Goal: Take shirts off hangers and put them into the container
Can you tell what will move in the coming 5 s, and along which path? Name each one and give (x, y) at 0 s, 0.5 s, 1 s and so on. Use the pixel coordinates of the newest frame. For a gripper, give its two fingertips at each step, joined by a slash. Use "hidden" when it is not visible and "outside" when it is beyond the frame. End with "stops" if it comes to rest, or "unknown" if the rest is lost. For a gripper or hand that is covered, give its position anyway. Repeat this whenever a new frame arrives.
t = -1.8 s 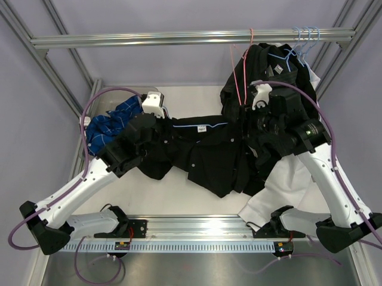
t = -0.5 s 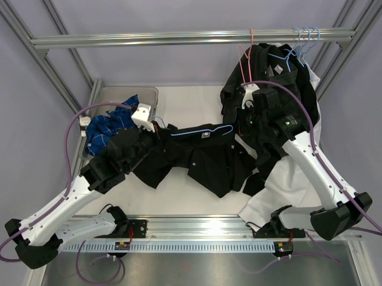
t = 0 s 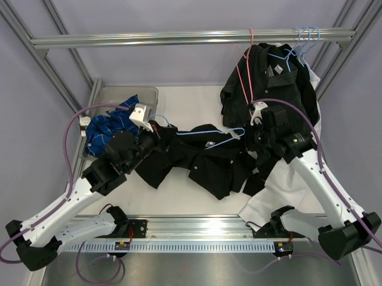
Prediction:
black button-up shirt: (197, 160) (199, 161) (199, 162) (199, 162) (199, 163) (199, 163) (199, 163) (199, 163) (199, 163) (203, 161) (195, 149)
light blue wire hanger: (200, 138) (211, 139) (214, 141) (216, 143) (225, 146) (233, 117) (239, 79) (239, 81) stops
left gripper: (174, 127)/(177, 130) (192, 122)/(193, 126) (193, 122)/(195, 128) (194, 122)/(196, 130) (195, 127)/(193, 143) (182, 134)/(179, 152) (165, 138)/(163, 156) (174, 144)/(172, 162) (190, 151)/(187, 171) (206, 161)/(203, 173) (196, 145)/(194, 149)
right gripper: (244, 136)/(244, 141) (263, 133)/(263, 152) (252, 135)/(253, 152) (240, 137)/(243, 151) (241, 144)/(243, 151) (245, 123)/(246, 126) (246, 92)/(247, 95) (242, 89)/(241, 99) (250, 94)/(245, 112) (273, 120)/(266, 142) (267, 127)/(261, 148)

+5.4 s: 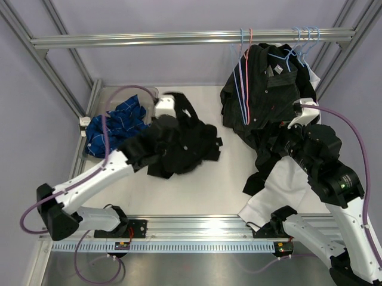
black button-up shirt: (182, 138) (169, 134) (155, 131) (142, 127) (140, 125) (140, 126) (140, 126) (138, 124) (136, 122) stops
left gripper: (184, 123)/(183, 127) (169, 118)/(166, 122) (153, 112)/(149, 116) (138, 106)/(133, 111) (151, 113)/(139, 122) (180, 149)/(168, 159) (176, 150)/(169, 156) (155, 131)/(152, 133) (135, 111)/(131, 113) (129, 117)/(125, 118) (129, 113)/(118, 118)
right gripper: (266, 129)/(260, 149) (264, 132)/(261, 153) (262, 135)/(261, 157) (261, 138)/(262, 161) (256, 140)/(260, 162) (249, 144)/(259, 165) (244, 148)/(258, 168) (243, 149)/(256, 167) (242, 148)/(255, 166) stops

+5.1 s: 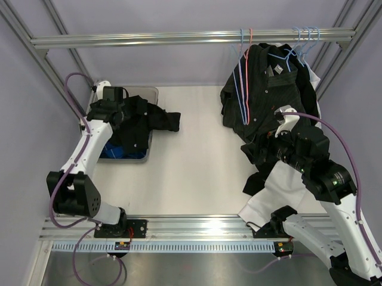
left gripper: (130, 112)/(117, 117) (137, 144)/(124, 150) (151, 136)/(142, 139) (166, 128)/(160, 129) (176, 119)/(173, 118) (156, 112)/(152, 112) (137, 114)/(133, 115) (135, 114)/(125, 114) (169, 120)/(157, 114) (173, 128)/(162, 119) (170, 126)/(163, 120)

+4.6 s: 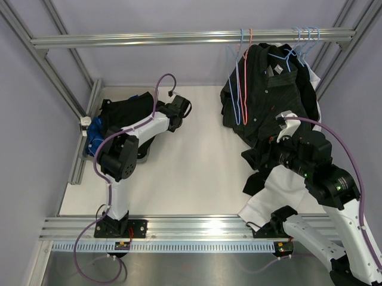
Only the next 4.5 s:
left gripper: (173, 129)/(163, 119) (169, 125)/(163, 120) (161, 122)/(157, 120) (151, 122)/(147, 121) (147, 121)/(140, 119) (144, 121)/(132, 120) (142, 143)/(130, 143) (143, 137)/(129, 139) (122, 129)/(120, 138) (84, 131)/(106, 152)
right gripper: (242, 154)/(254, 170) (242, 154)/(254, 170) (241, 153)/(253, 169) (240, 153)/(252, 168) (239, 153)/(251, 168) (240, 154)/(252, 169) (239, 154)/(252, 170) (239, 152)/(252, 168) (253, 148)/(263, 166) (278, 145)/(282, 166)

